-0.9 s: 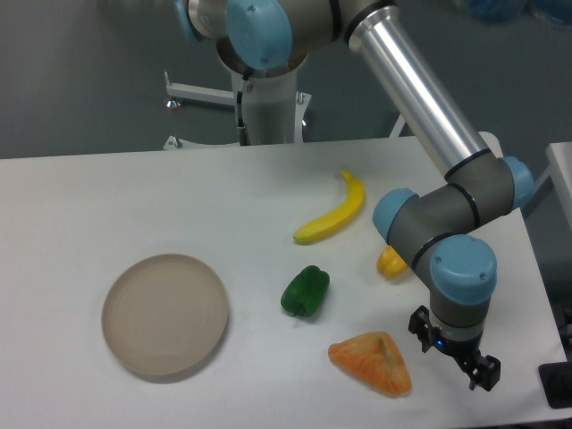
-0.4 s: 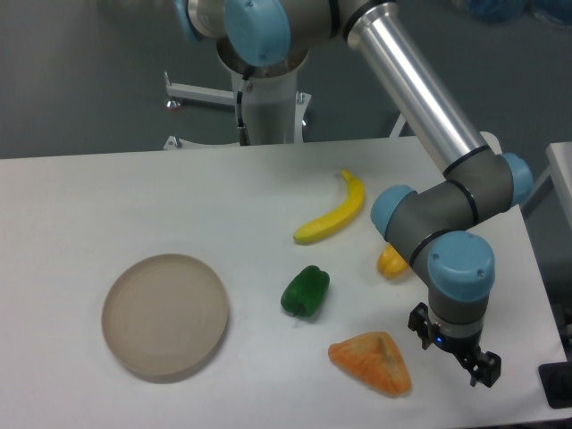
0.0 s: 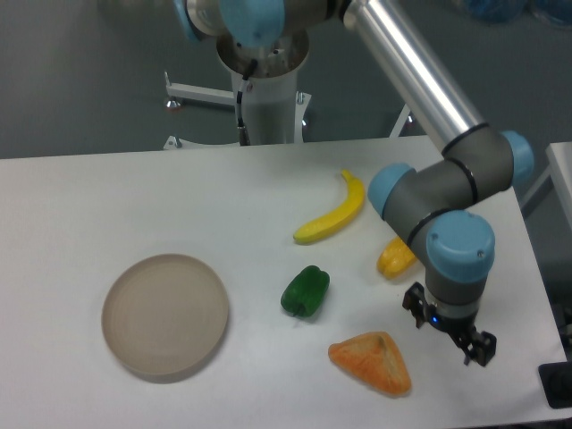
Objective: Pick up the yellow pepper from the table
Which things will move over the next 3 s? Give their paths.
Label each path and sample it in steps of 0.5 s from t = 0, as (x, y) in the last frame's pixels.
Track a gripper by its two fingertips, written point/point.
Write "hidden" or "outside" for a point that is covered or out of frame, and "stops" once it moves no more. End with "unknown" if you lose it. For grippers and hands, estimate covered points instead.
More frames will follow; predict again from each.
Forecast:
gripper: (470, 362)/(425, 328) (456, 298)/(414, 266) (443, 265)/(406, 233) (431, 258)/(396, 226) (427, 258)/(393, 226) (420, 258)/(386, 227) (411, 254)/(391, 235)

